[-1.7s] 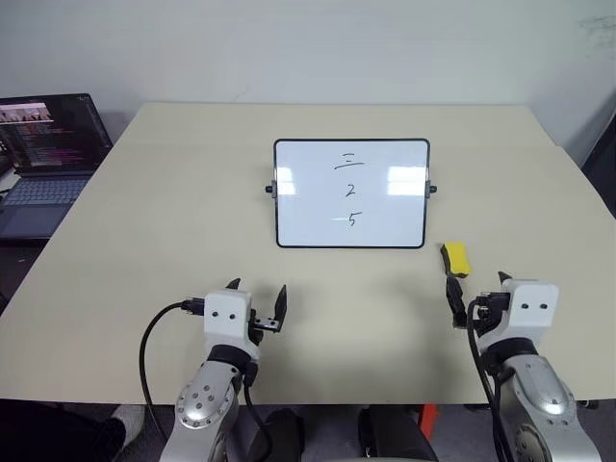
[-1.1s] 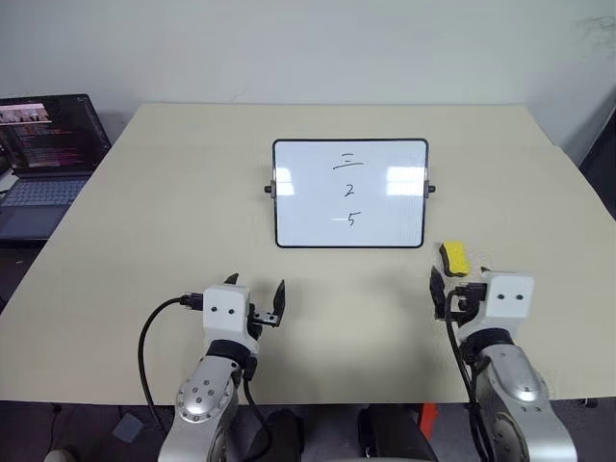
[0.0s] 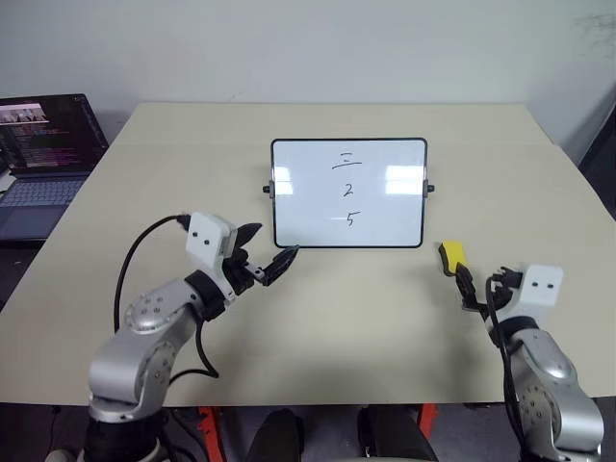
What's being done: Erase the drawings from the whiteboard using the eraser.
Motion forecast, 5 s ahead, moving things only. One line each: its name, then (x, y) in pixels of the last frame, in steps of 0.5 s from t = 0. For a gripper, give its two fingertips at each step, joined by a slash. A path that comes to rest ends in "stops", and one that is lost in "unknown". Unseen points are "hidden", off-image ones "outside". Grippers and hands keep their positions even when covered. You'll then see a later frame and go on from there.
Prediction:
yellow and black eraser: (452, 259) (452, 259) (452, 259) (452, 259) (452, 259) (452, 259) (452, 259) (452, 259) (453, 255) (449, 224) (410, 185)
left gripper: (262, 224)/(299, 245) (289, 227)/(314, 260) (316, 229)/(329, 274) (324, 226)/(338, 272) (326, 224)/(341, 271) (327, 221)/(342, 268) (328, 218)/(343, 265) (328, 217)/(344, 264) (329, 213)/(345, 260) (328, 211)/(345, 258) (304, 196)/(328, 234)
right gripper: (457, 262)/(501, 267) (442, 253)/(487, 254) (426, 244)/(472, 241) (426, 244)/(471, 240) (429, 247)/(472, 242) (429, 247)/(472, 243) (429, 246)/(471, 243) (432, 247)/(469, 243) (439, 245)/(464, 243) (435, 216)/(462, 213) (395, 178)/(421, 174)

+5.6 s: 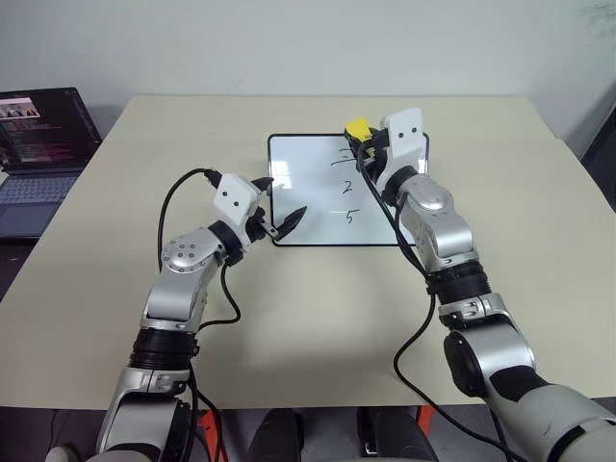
yellow and black eraser: (362, 138) (345, 145) (330, 157) (338, 159) (356, 162) (370, 162) (354, 151) (331, 151) (331, 160) (361, 153) (373, 154)
left gripper: (274, 178)/(307, 206) (282, 178)/(314, 207) (286, 177)/(318, 207) (286, 175)/(318, 205) (287, 172)/(319, 202) (287, 170)/(320, 201) (288, 169)/(321, 200) (288, 170)/(321, 200) (287, 171)/(321, 201) (293, 171)/(326, 201) (295, 170)/(327, 202)
right gripper: (346, 134)/(372, 128) (330, 144)/(355, 136) (319, 160)/(340, 149) (329, 165)/(348, 153) (348, 170)/(366, 157) (363, 171)/(381, 157) (344, 158)/(364, 144) (321, 158)/(340, 144) (322, 167)/(340, 154) (353, 161)/(371, 147) (365, 162)/(382, 149)

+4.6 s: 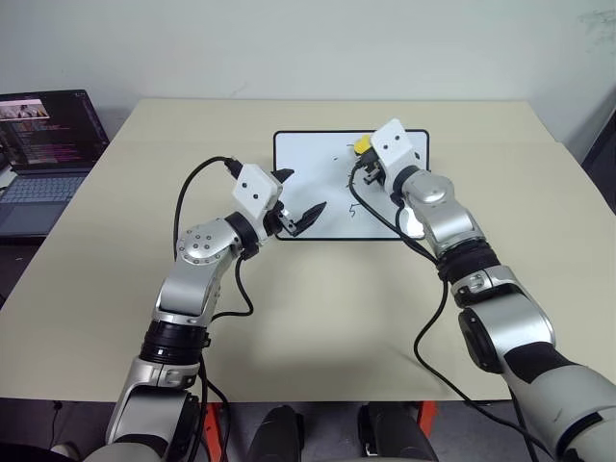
yellow and black eraser: (368, 151) (373, 155) (359, 161) (341, 155) (334, 153) (341, 152) (350, 153) (360, 159) (367, 162) (358, 156) (331, 160)
right gripper: (360, 160)/(378, 145) (365, 163)/(382, 149) (350, 167)/(369, 154) (331, 160)/(351, 147) (324, 158)/(343, 144) (331, 158)/(350, 144) (341, 159)/(360, 146) (350, 166)/(370, 152) (357, 168)/(376, 155) (346, 161)/(368, 149) (320, 166)/(341, 153)

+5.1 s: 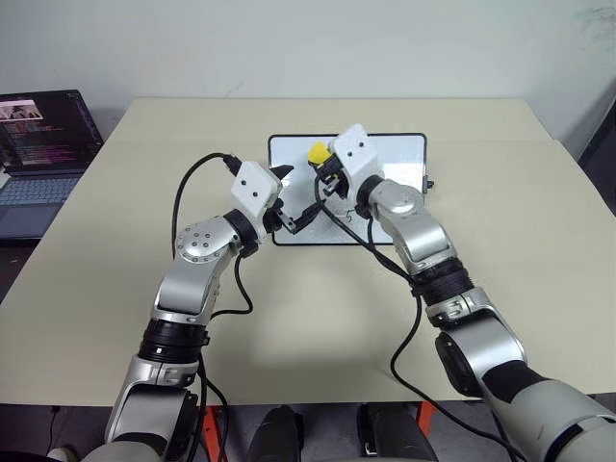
yellow and black eraser: (325, 161) (328, 166) (342, 165) (357, 167) (372, 168) (385, 177) (383, 193) (382, 188) (378, 185) (364, 184) (350, 183)
left gripper: (294, 167)/(326, 198) (292, 168)/(324, 199) (291, 167)/(323, 198) (292, 167)/(325, 197) (293, 167)/(326, 197) (293, 167)/(327, 198) (293, 180)/(324, 211) (285, 190)/(316, 218) stops
right gripper: (315, 167)/(335, 154) (321, 174)/(338, 160) (335, 174)/(352, 160) (351, 176)/(368, 162) (365, 177)/(383, 163) (375, 182)/(396, 169) (368, 192)/(393, 181) (367, 187)/(392, 176) (363, 184)/(388, 173) (352, 186)/(374, 174) (340, 188)/(360, 175)

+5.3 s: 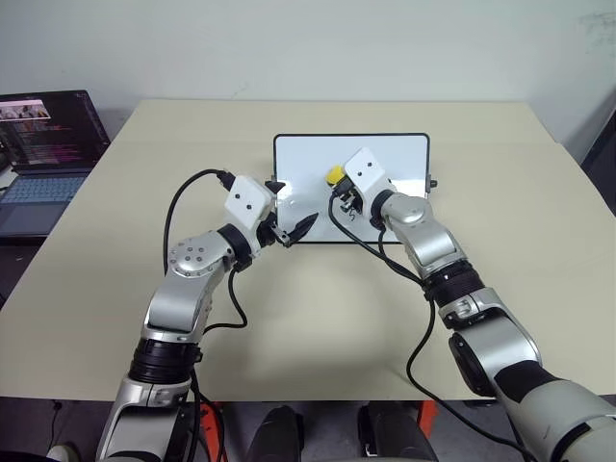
yellow and black eraser: (342, 182) (347, 186) (355, 190) (362, 193) (340, 191) (345, 198) (361, 203) (379, 202) (389, 200) (386, 199) (381, 195)
left gripper: (286, 184)/(319, 213) (286, 184)/(319, 213) (286, 184)/(319, 212) (287, 183)/(320, 212) (287, 182)/(320, 211) (288, 182)/(321, 211) (290, 183)/(322, 212) (291, 183)/(323, 212) (291, 187)/(323, 216) (286, 209)/(318, 236) (285, 219)/(316, 246)
right gripper: (333, 190)/(351, 176) (338, 193)/(357, 179) (345, 195)/(364, 181) (351, 197)/(372, 184) (331, 197)/(350, 183) (338, 207)/(355, 193) (355, 212)/(372, 198) (373, 212)/(389, 197) (381, 208)/(399, 194) (375, 204)/(396, 191) (370, 198)/(392, 185)

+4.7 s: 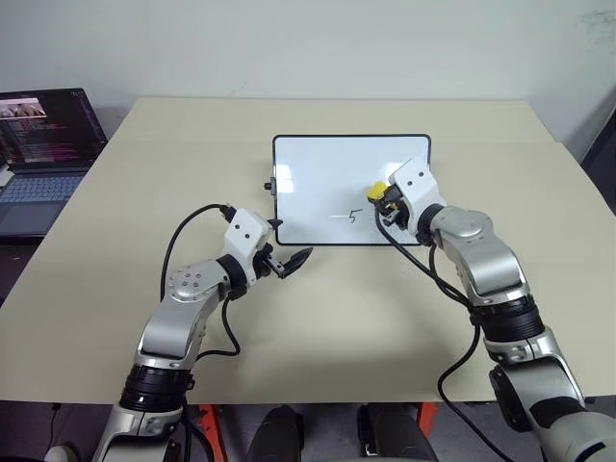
yellow and black eraser: (383, 198) (380, 193) (359, 186) (337, 179) (335, 200) (350, 211) (376, 218) (362, 190) (348, 202) (358, 215) (354, 220)
left gripper: (283, 221)/(314, 247) (287, 218)/(317, 244) (289, 216)/(319, 243) (291, 215)/(321, 242) (291, 214)/(321, 242) (292, 212)/(321, 240) (293, 210)/(323, 237) stops
right gripper: (372, 202)/(394, 189) (369, 195)/(391, 183) (347, 189)/(369, 176) (325, 183)/(346, 168) (326, 206)/(345, 193) (344, 219)/(361, 206) (368, 225)/(387, 212) (347, 191)/(372, 179) (340, 210)/(358, 196) (351, 223)/(369, 210) (347, 229)/(365, 216)

